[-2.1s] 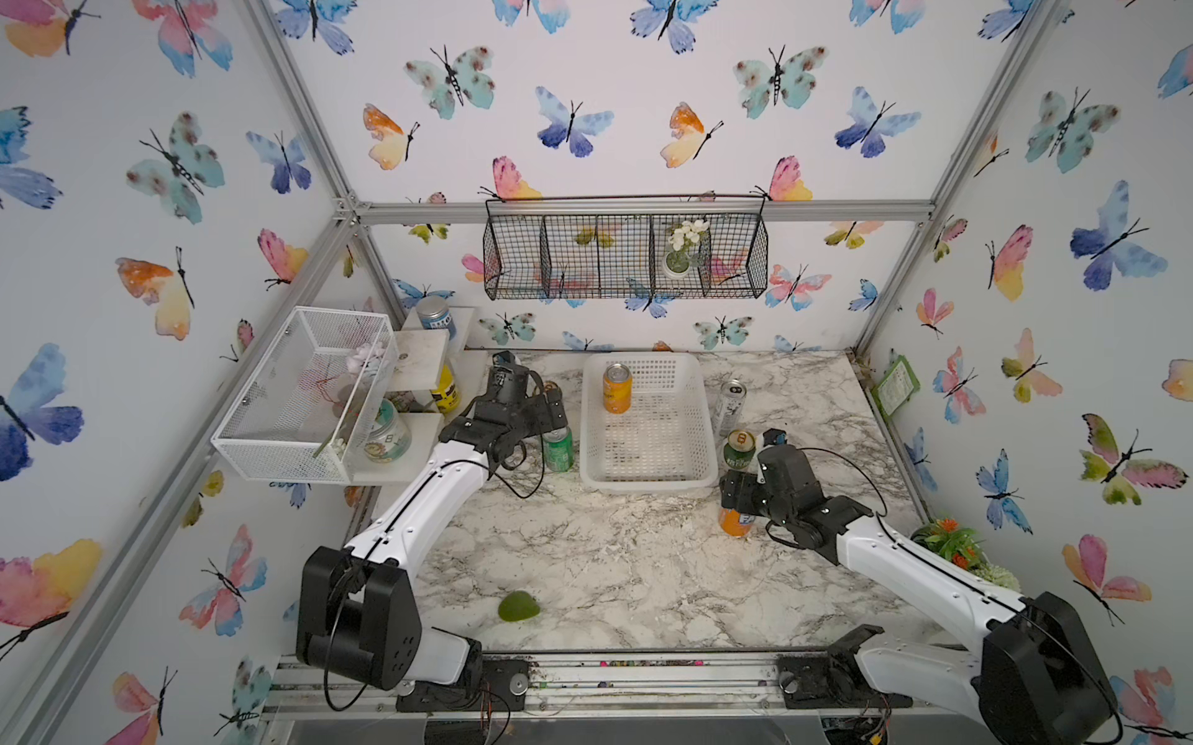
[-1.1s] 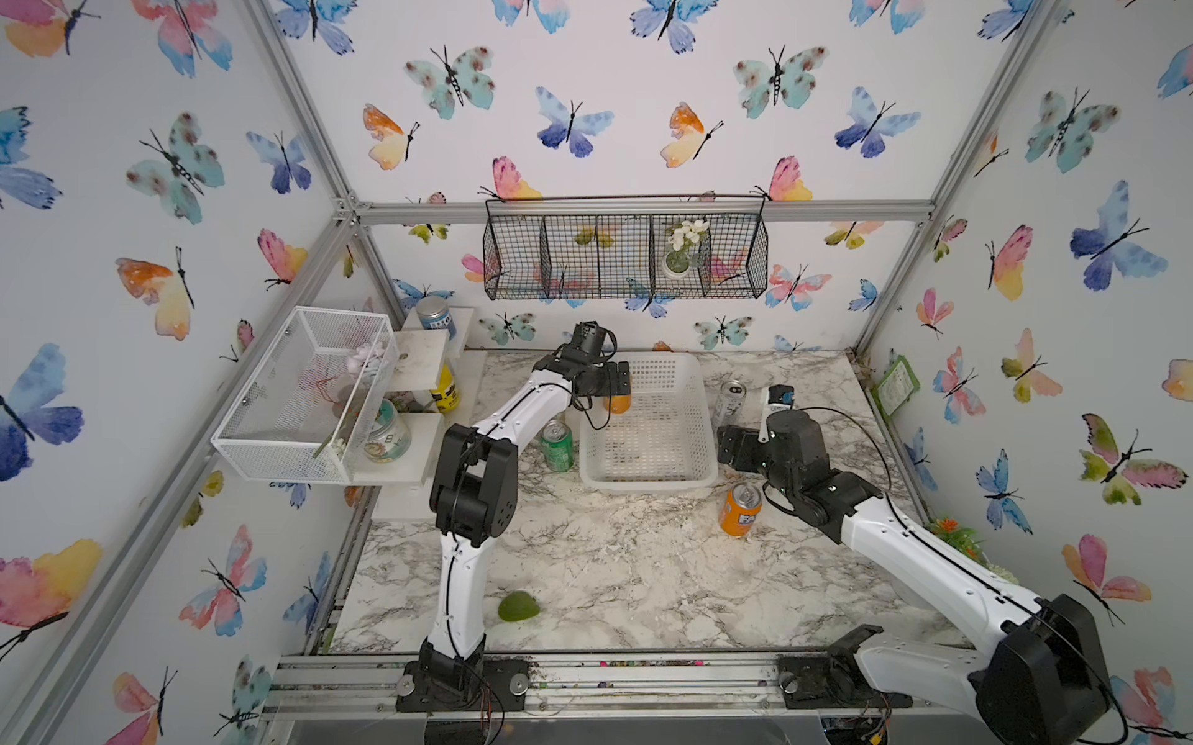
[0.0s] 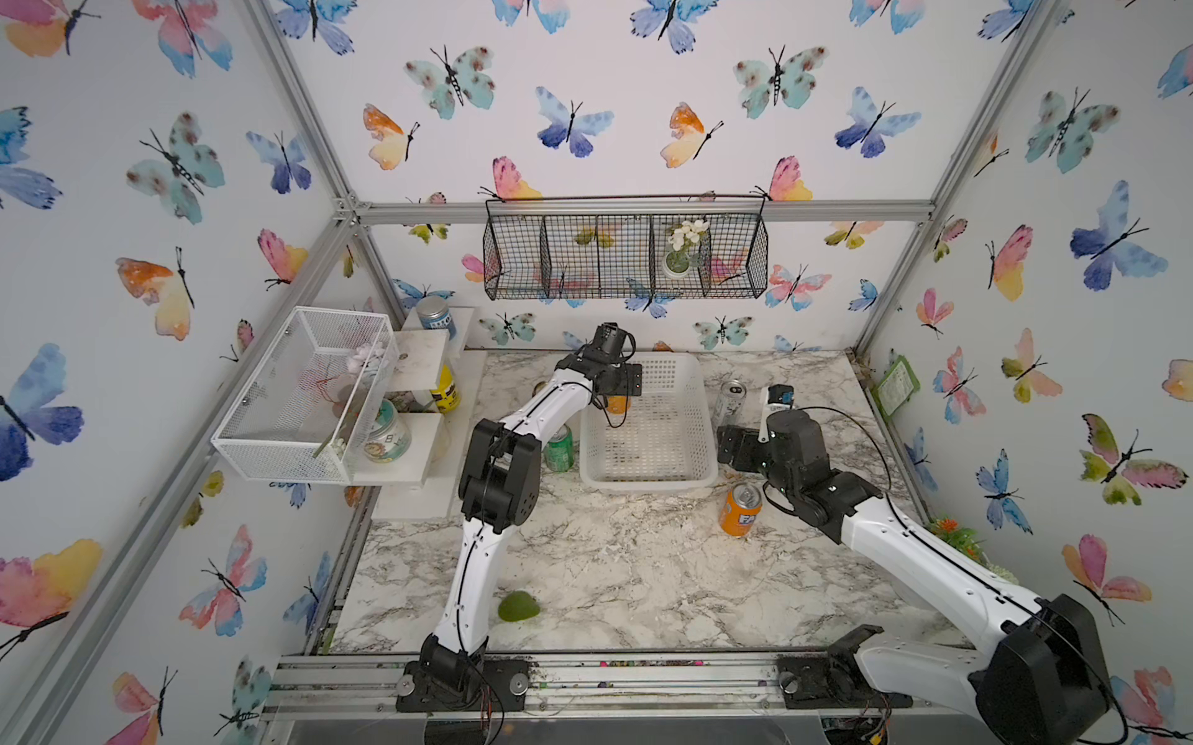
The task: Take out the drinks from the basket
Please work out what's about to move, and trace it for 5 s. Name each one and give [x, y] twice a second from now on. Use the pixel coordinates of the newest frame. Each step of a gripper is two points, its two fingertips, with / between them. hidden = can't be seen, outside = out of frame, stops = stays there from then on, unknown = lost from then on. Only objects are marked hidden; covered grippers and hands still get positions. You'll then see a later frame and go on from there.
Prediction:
orange drink can: [617, 387] [617, 389] [612, 392] [608, 381] [587, 415] [563, 471] [558, 494] stops
left gripper: [602, 387]/[638, 387] [602, 387]/[633, 387] [599, 389]/[629, 389] [593, 377]/[623, 377] [570, 411]/[600, 411] [544, 467]/[576, 467] [541, 490]/[574, 490] [552, 497]/[585, 497] [546, 492]/[589, 490] [537, 465]/[580, 462] [491, 428]/[531, 423]

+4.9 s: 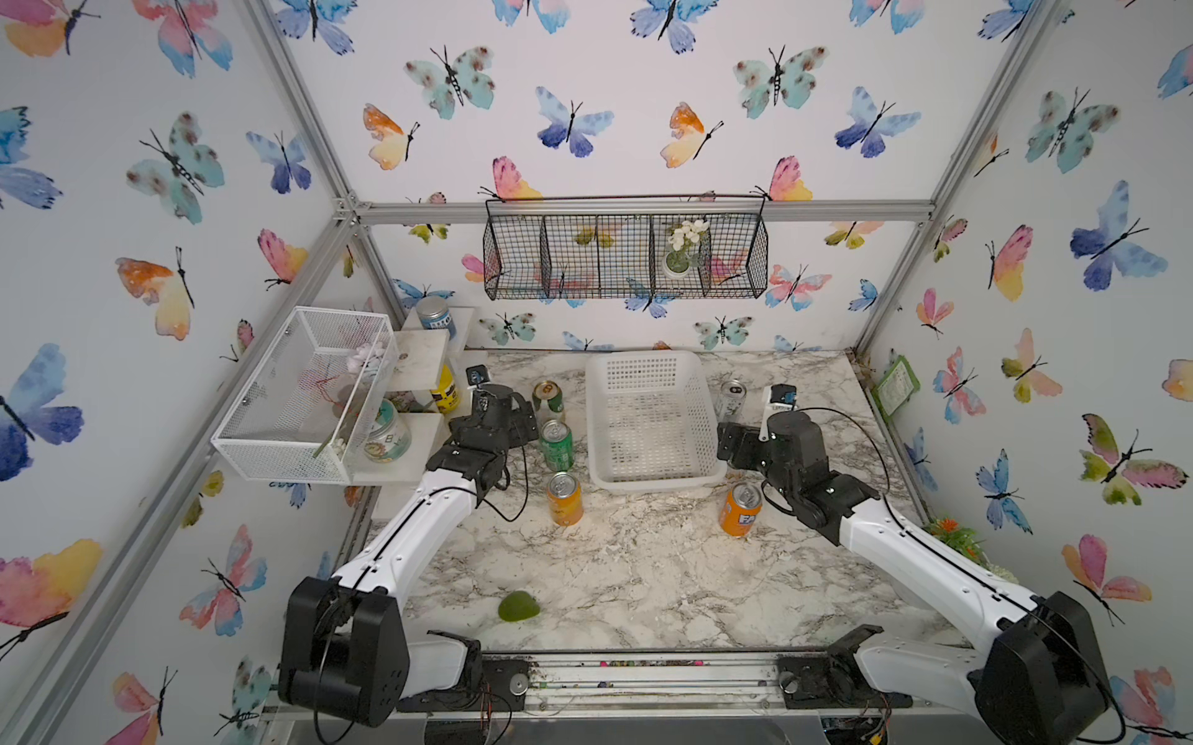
left gripper: [496, 427]/[535, 421] [471, 435]/[513, 429] [448, 442]/[493, 435] [449, 449]/[496, 442] [460, 466]/[507, 461] stops
right gripper: [719, 443]/[759, 451] [719, 443]/[759, 451] [720, 443]/[759, 450] [725, 439]/[764, 446] [738, 427]/[778, 435] [783, 430]/[835, 439] [805, 444]/[861, 460] [797, 446]/[852, 460] stops

